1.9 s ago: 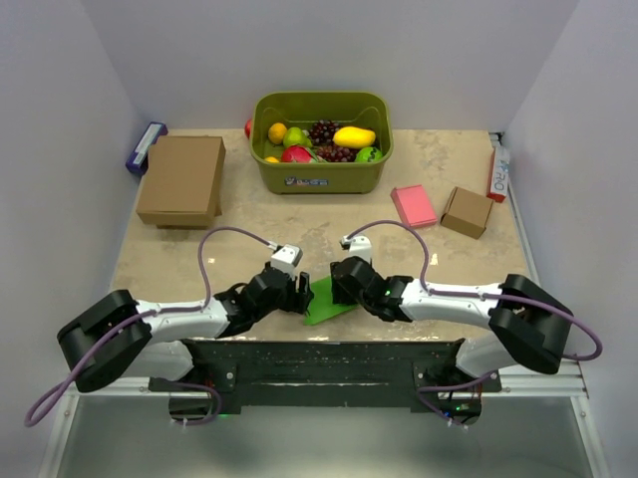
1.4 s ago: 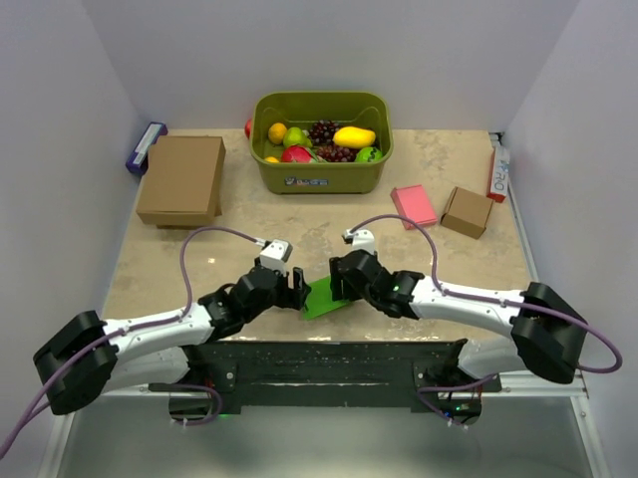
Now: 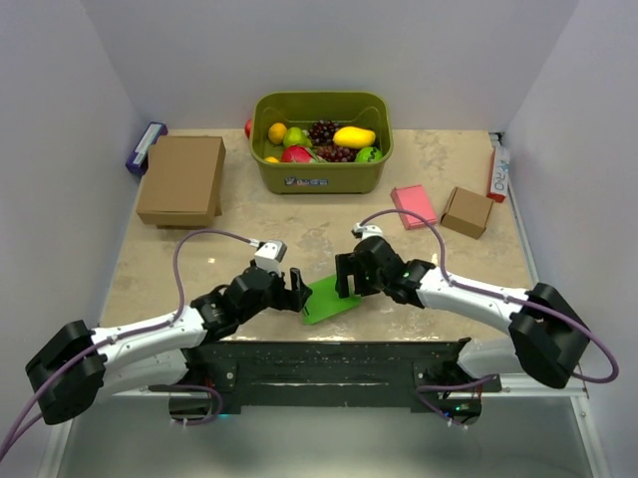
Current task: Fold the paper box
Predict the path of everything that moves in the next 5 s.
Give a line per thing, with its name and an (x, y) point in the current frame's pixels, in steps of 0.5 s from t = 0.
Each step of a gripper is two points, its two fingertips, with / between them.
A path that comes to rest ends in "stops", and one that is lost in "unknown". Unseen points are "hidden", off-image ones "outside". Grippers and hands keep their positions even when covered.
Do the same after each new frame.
green paper box: (330, 299) (329, 300) (324, 301) (324, 298) (325, 297) (324, 295) (325, 292) (320, 287) (309, 300) (305, 305) (304, 308)
robot's left gripper: (285, 283)/(310, 290) (281, 282)/(307, 289) (279, 281)/(305, 287) (278, 277)/(304, 282) (287, 294)/(310, 296) (298, 299)/(316, 298) (308, 292)/(315, 291) (309, 288)/(313, 286) (296, 301)/(299, 298) (290, 309)/(292, 305) (288, 312)/(293, 300)
robot's right gripper: (337, 288)/(365, 282) (339, 290)/(359, 287) (341, 290)/(343, 290) (344, 288)/(344, 288) (347, 287)/(347, 287) (346, 287)/(346, 287) (346, 286)/(346, 286) (322, 292)/(345, 275) (300, 323)/(323, 292) (302, 321)/(318, 297) (312, 312)/(317, 303)

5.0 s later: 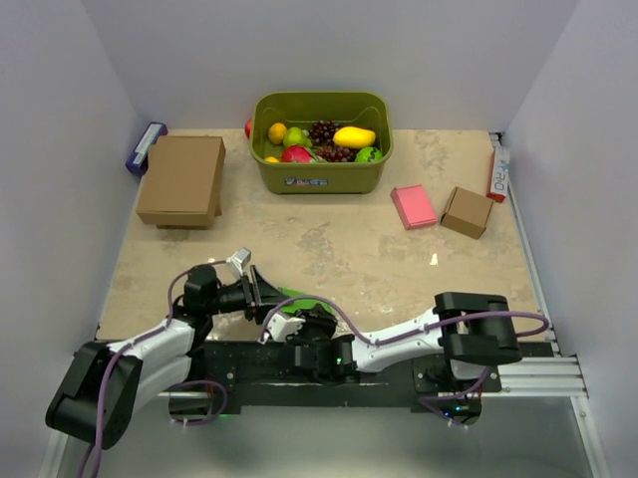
green paper box: (304, 308) hidden (318, 298) stops
robot's left gripper: (289, 311)/(292, 300) (274, 295)/(287, 290) (265, 269)/(280, 275) (282, 274)/(293, 281) (283, 275)/(294, 285) (286, 279)/(296, 288) (292, 282)/(298, 290) (295, 285)/(298, 290) (293, 284)/(295, 286) stops

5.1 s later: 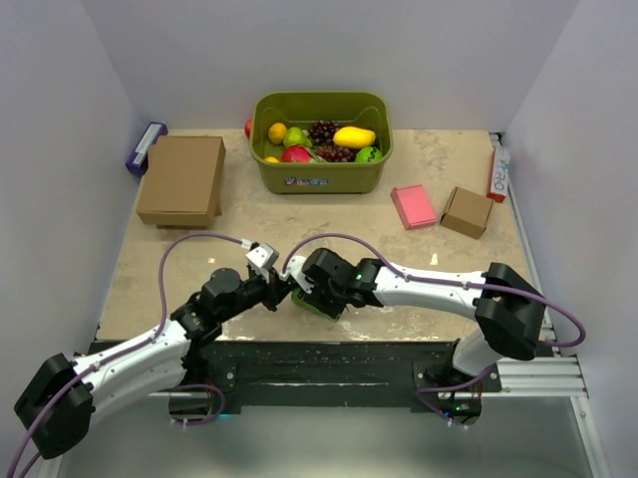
robot's left gripper: (297, 283)/(297, 283) (300, 281)/(300, 281) (298, 281)/(298, 281) (298, 281)/(298, 281) (297, 281)/(297, 281) (295, 284)/(295, 284) (295, 284)/(295, 284) (284, 283)/(300, 291) (287, 276)/(300, 285) (279, 274)/(291, 284) (288, 279)/(295, 286)

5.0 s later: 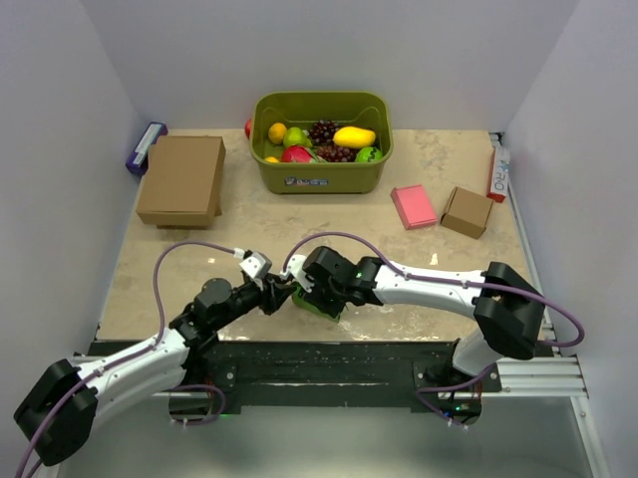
green paper box: (319, 297) (319, 297) (319, 297) (320, 297) (322, 298) (322, 298) (322, 298) (323, 297) (324, 296) (323, 293) (323, 284)
robot's left gripper: (288, 279)/(295, 285) (291, 280)/(293, 282) (293, 281)/(293, 281) (294, 283)/(294, 283) (296, 284)/(296, 284) (296, 284)/(296, 284) (297, 284)/(297, 284) (297, 285)/(297, 285) (298, 286)/(298, 286) (295, 286)/(295, 286) (293, 296)/(293, 296)
robot's right gripper: (322, 309)/(325, 301) (322, 309)/(325, 301) (323, 309)/(326, 301) (323, 309)/(327, 302) (325, 310)/(328, 302) (325, 310)/(329, 302) (326, 310)/(329, 302) (327, 309)/(330, 302) (328, 308)/(331, 301) (316, 306)/(332, 283) (335, 292)/(359, 274)

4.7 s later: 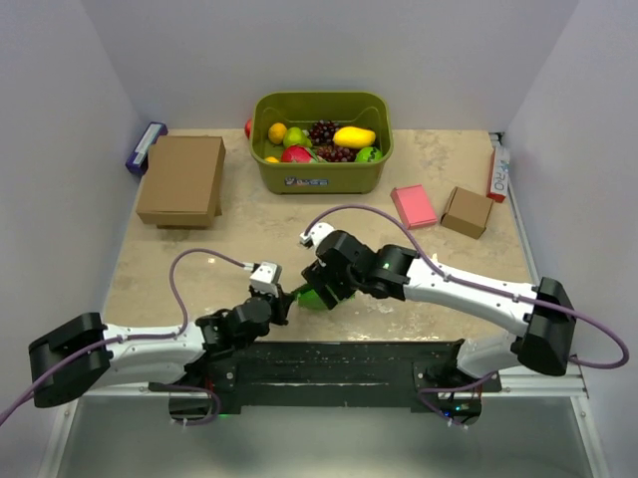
green paper box: (323, 292) (322, 277) (325, 271) (334, 281) (332, 281) (332, 279) (336, 272) (338, 271) (329, 278) (320, 286) (318, 289)
robot's left gripper: (293, 294)/(293, 294) (294, 296)/(294, 296) (304, 294)/(304, 294) (308, 292)/(308, 292) (303, 282)/(303, 282) (302, 282)/(302, 282) (307, 275)/(307, 275) (296, 273)/(315, 285) (283, 277)/(306, 286) (278, 284)/(299, 289) (274, 280)/(295, 283)
robot's right gripper: (323, 294)/(344, 274) (335, 291)/(361, 273) (324, 269)/(351, 256) (337, 261)/(365, 246) (339, 276)/(354, 272) (320, 280)/(332, 277) (322, 255)/(351, 246) (340, 252)/(366, 244) (337, 265)/(353, 259) (344, 275)/(344, 275) (342, 283)/(342, 283)

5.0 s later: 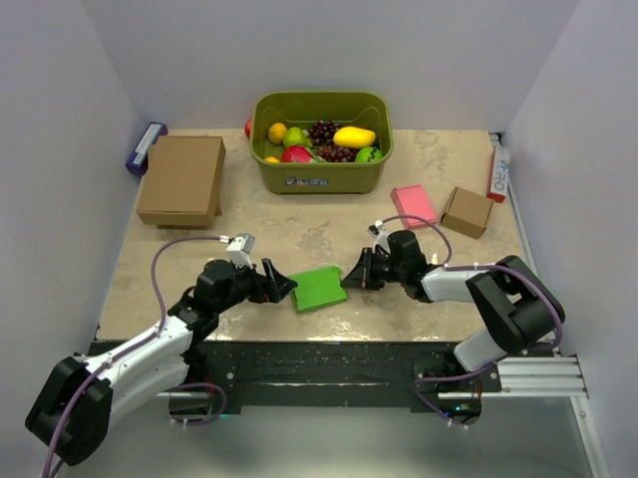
robot's left gripper: (274, 280)/(295, 283) (278, 292)/(298, 291) (278, 295)/(297, 294) (284, 298)/(293, 297) (288, 294)/(291, 294) (286, 293)/(289, 293) (286, 288)/(288, 288) (280, 286)/(295, 289) (273, 289)/(291, 291) (278, 291)/(293, 295) (286, 290)/(296, 295)
robot's right gripper: (341, 284)/(341, 284) (341, 284)/(341, 284) (338, 286)/(349, 287) (319, 286)/(334, 285) (319, 285)/(332, 284) (323, 287)/(331, 288) (327, 299)/(331, 301) (326, 299)/(329, 300) (326, 295)/(329, 295) (326, 290)/(329, 288) (328, 295)/(330, 292)

